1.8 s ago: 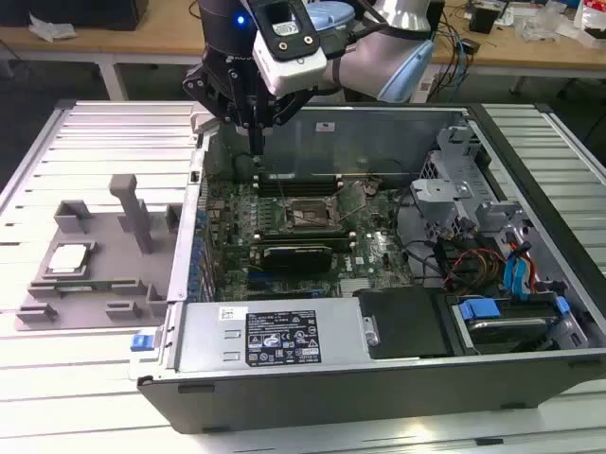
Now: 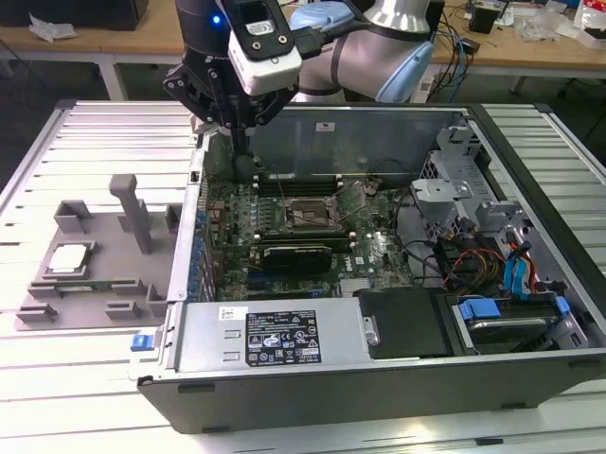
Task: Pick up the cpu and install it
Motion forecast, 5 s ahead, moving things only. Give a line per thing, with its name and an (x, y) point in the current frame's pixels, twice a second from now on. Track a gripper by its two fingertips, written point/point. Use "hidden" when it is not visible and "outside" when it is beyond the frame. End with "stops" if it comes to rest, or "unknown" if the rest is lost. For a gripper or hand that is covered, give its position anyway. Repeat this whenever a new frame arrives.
gripper: (246, 156)/(245, 156) (237, 156)/(236, 156) (230, 156)/(230, 156) (223, 157)/(222, 157) (213, 157)/(213, 157) (202, 157)/(201, 157) (189, 157)/(189, 157) (174, 158)/(174, 158) (164, 158)/(164, 158) (152, 159)/(151, 159) (141, 161)/(140, 161)

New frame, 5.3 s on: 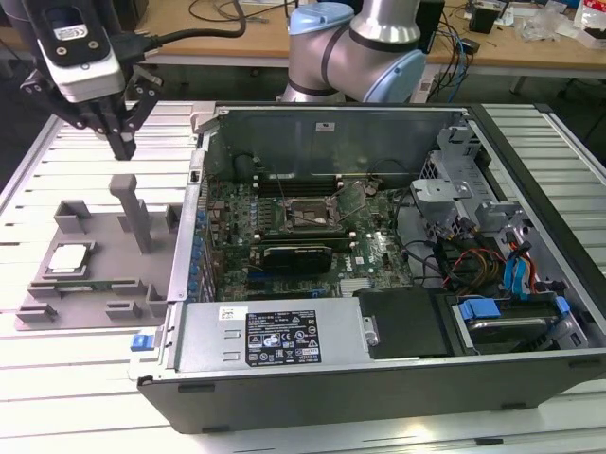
gripper: (132, 162)/(132, 162) (122, 164)/(121, 164) (111, 166)/(111, 166) (96, 172)/(95, 172) (87, 174)/(87, 174) (79, 176)/(78, 176) (72, 179)/(72, 179) (71, 185)/(71, 185) (76, 194)/(76, 194) (78, 198)/(77, 198) (75, 201)/(74, 201)

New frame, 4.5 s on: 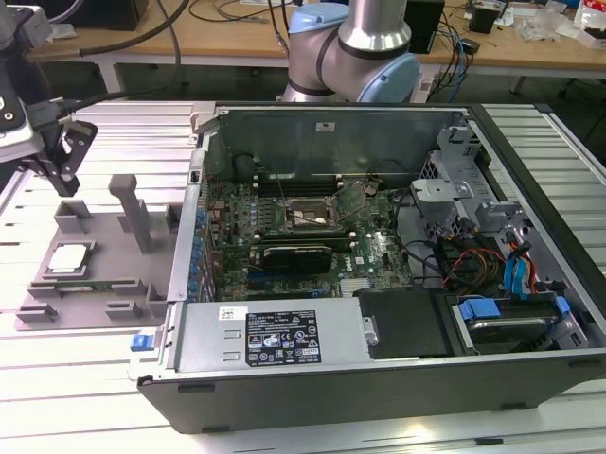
gripper: (78, 198)/(77, 198) (75, 201)/(74, 201) (74, 201)/(73, 201) (73, 201)/(73, 201) (71, 202)/(71, 202) (69, 204)/(69, 204) (67, 209)/(66, 209) (64, 213)/(64, 213) (61, 217)/(61, 217) (61, 225)/(60, 225) (61, 231)/(61, 231)

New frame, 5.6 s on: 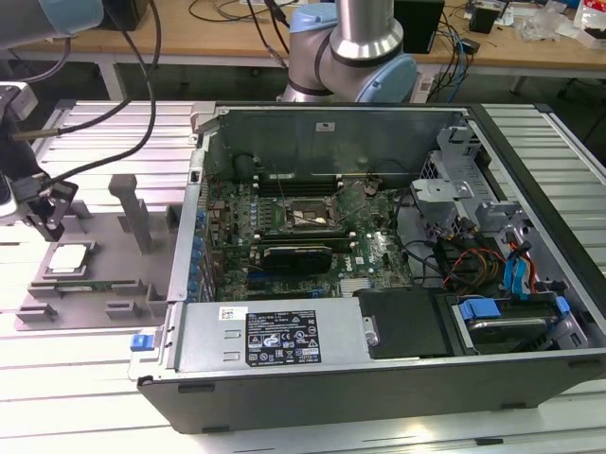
gripper: (63, 240)/(62, 240) (64, 245)/(64, 245) (66, 252)/(65, 252) (67, 256)/(67, 256) (68, 258)/(68, 258) (75, 258)/(62, 258) (86, 258)/(51, 258) (88, 261)/(54, 261) (91, 262)/(57, 262) stops

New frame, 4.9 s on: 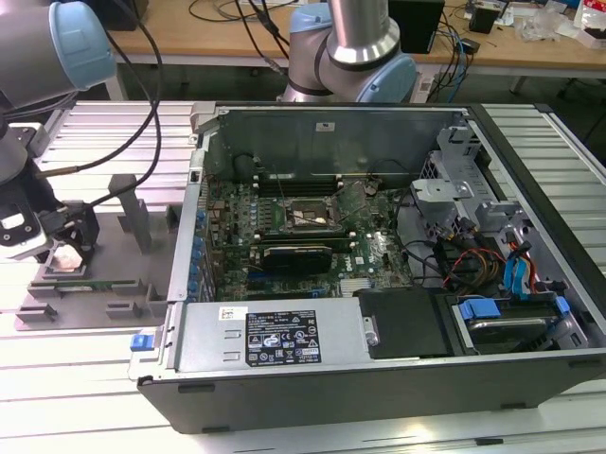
silver square CPU chip: (68, 257) (68, 257) (68, 257) (68, 257) (68, 257) (68, 257) (68, 257) (68, 257) (66, 255) (61, 248) (55, 242)
gripper: (94, 260)/(54, 262) (95, 261)/(55, 263) (96, 261)/(57, 263) (96, 262)/(57, 263) (96, 262)/(56, 263) (96, 262)/(56, 264) (95, 262)/(57, 264) (93, 262)/(60, 264) (92, 263)/(61, 264) (90, 260)/(59, 261) (84, 250)/(52, 252)

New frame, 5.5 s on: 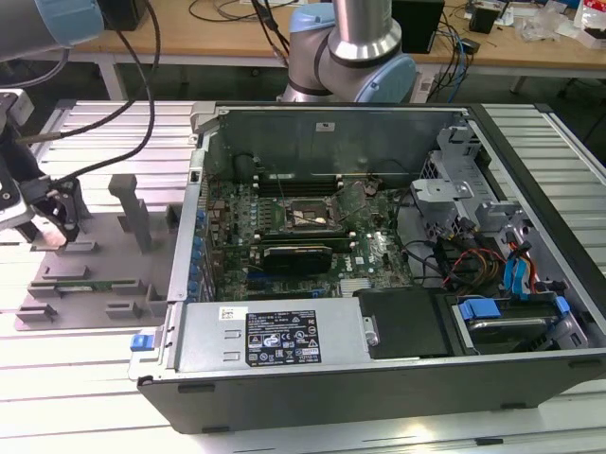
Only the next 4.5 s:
silver square CPU chip: (50, 236) (46, 232) (40, 223) (35, 215) (29, 207) (20, 196) (12, 183) (8, 177) (4, 172) (2, 164)
gripper: (79, 243)/(46, 244) (76, 237)/(42, 239) (71, 230)/(37, 231) (67, 224)/(32, 226) (61, 215)/(25, 216) (54, 204)/(17, 206) (47, 193)/(8, 194) (44, 188)/(4, 189) (39, 181)/outside (34, 173)/outside

